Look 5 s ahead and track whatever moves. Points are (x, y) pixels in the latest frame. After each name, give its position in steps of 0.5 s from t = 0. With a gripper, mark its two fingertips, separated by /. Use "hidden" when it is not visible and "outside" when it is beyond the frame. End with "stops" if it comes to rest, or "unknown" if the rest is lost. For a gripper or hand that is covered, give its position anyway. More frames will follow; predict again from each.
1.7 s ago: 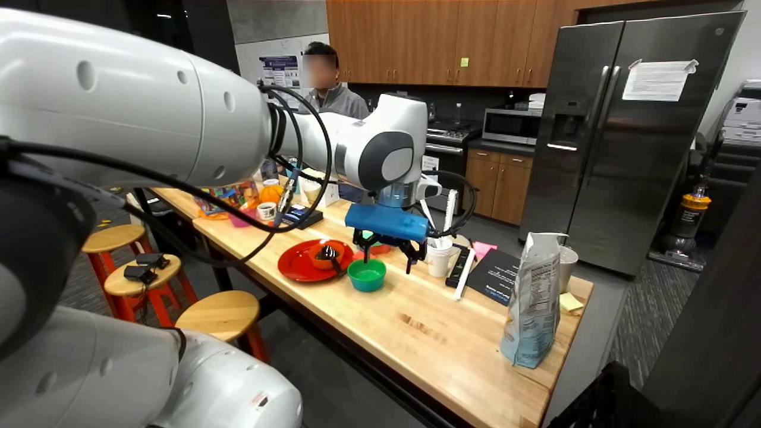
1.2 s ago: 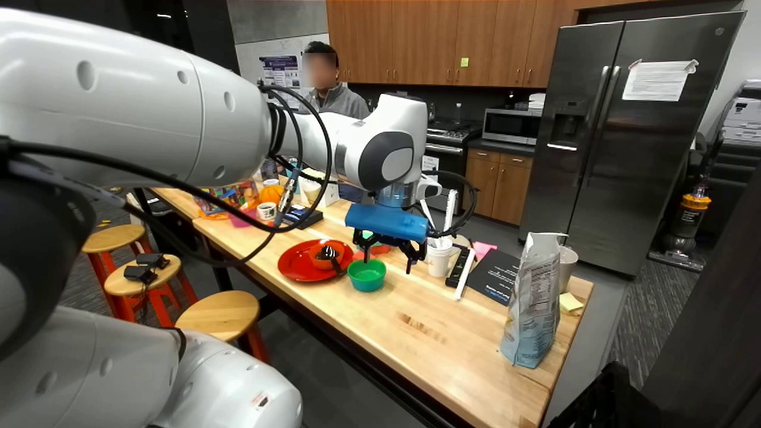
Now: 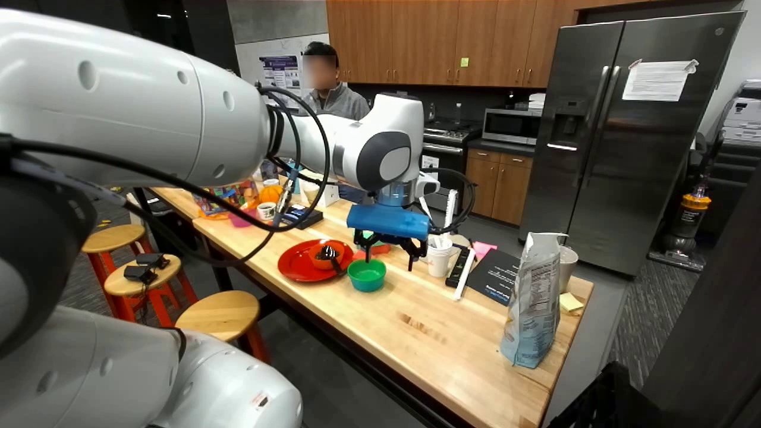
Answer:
gripper: (409, 270)/(371, 263) (410, 268)/(371, 264) (415, 263)/(376, 260) (414, 264)/(375, 261) (407, 275)/(367, 277) (408, 283)/(368, 289) (395, 285)/(357, 293) (325, 258)/(286, 272) (319, 248)/(282, 263) (330, 243)/(294, 259) (354, 226)/(324, 245)

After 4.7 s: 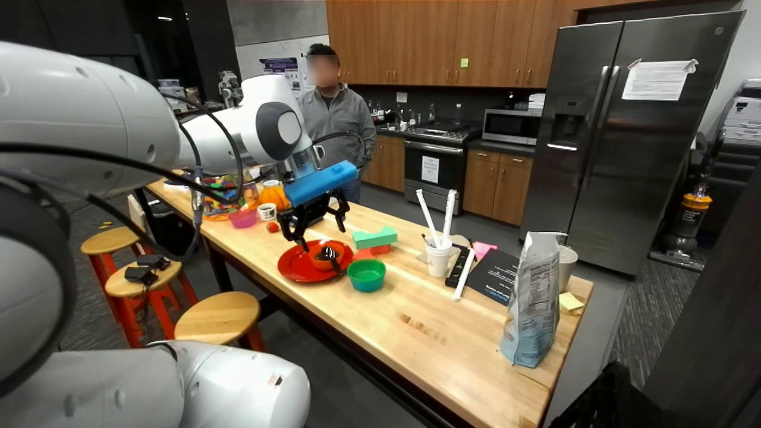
gripper: (342, 234)/(310, 252) (356, 225)/(328, 244) (366, 224)/(338, 239) (360, 225)/(333, 235) (352, 222)/(325, 232) (344, 231)/(317, 239) (332, 247)/(306, 254) (336, 254)/(311, 263) (342, 253)/(319, 264) (345, 255)/(321, 264) (347, 261)/(322, 268)

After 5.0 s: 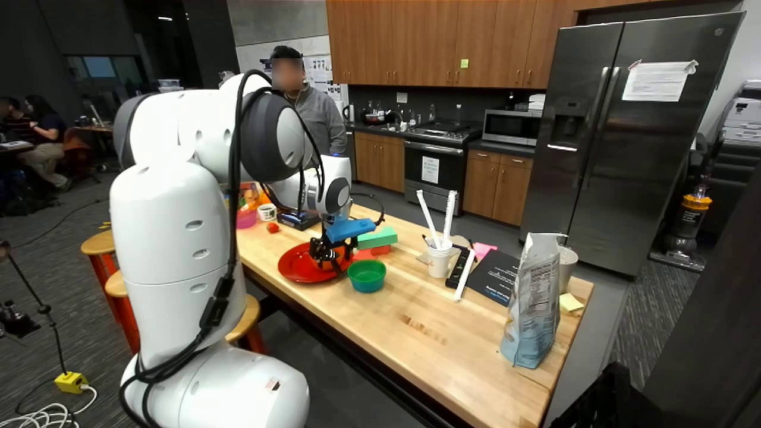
metal spoon with black handle: (333, 259) (332, 260) (331, 261) (330, 261) (328, 260) (326, 258) (326, 255) (326, 253) (323, 249) (322, 245) (330, 242)
gripper: (347, 261)/(322, 268) (347, 265)/(323, 272) (345, 267)/(320, 273) (345, 274)/(320, 279) (342, 274)/(326, 277) (336, 274)/(329, 275) (336, 269)/(330, 271) (342, 264)/(337, 267) (337, 254)/(333, 258) (344, 247)/(339, 252) (351, 242)/(347, 246)

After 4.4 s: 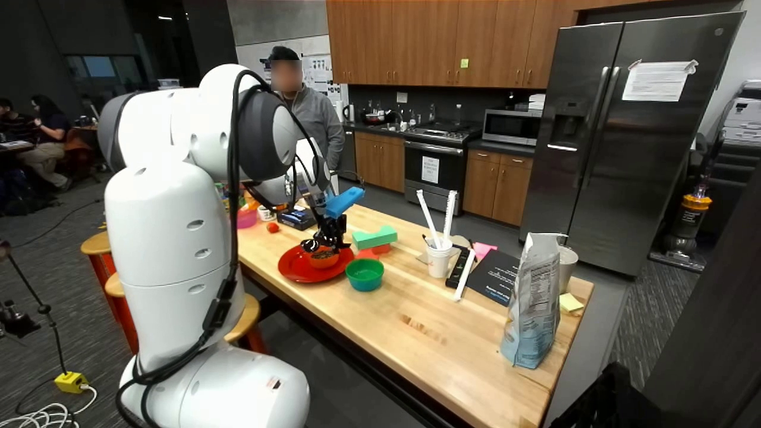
metal spoon with black handle: (321, 246) (328, 243) (335, 240) (340, 238) (340, 238) (338, 242) (337, 245) (338, 247) (338, 244) (338, 247) (338, 251)
gripper: (343, 249)/(338, 253) (349, 242)/(345, 247) (359, 241)/(355, 246) (363, 238)/(359, 243) (361, 240)/(357, 245) (357, 245)/(353, 249) (357, 246)/(353, 251) (360, 245)/(357, 250) (358, 240)/(355, 245) (360, 246)/(356, 251) (362, 250)/(359, 255)

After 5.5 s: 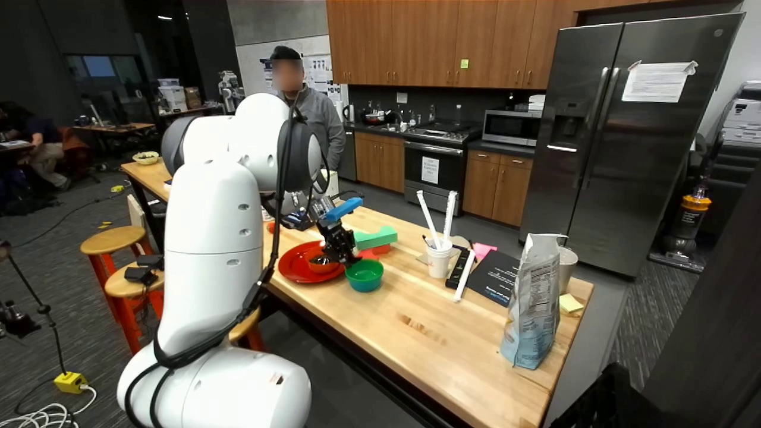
gripper: (355, 263)/(351, 267) (352, 269)/(347, 271) (357, 263)/(352, 266) (360, 259)/(355, 261) (360, 255)/(355, 258) (359, 247)/(354, 250) (359, 247)/(354, 249) (357, 247)/(352, 250) (357, 249)/(351, 252) (354, 257)/(349, 259) (353, 255)/(347, 257)

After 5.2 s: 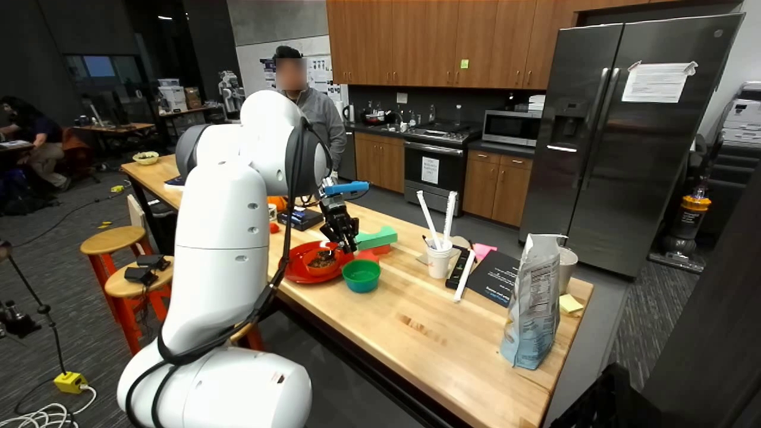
metal spoon with black handle: (333, 252) (336, 250) (338, 248) (340, 245) (342, 244) (344, 248) (342, 248) (340, 247) (343, 245) (344, 243) (341, 239)
gripper: (355, 251)/(349, 253) (358, 247)/(352, 249) (360, 246)/(354, 248) (360, 240)/(355, 243) (362, 233)/(358, 237) (366, 234)/(362, 237) (359, 235)/(355, 238) (358, 228)/(354, 230) (361, 220)/(357, 222) (362, 216)/(358, 218) (358, 209)/(355, 211)

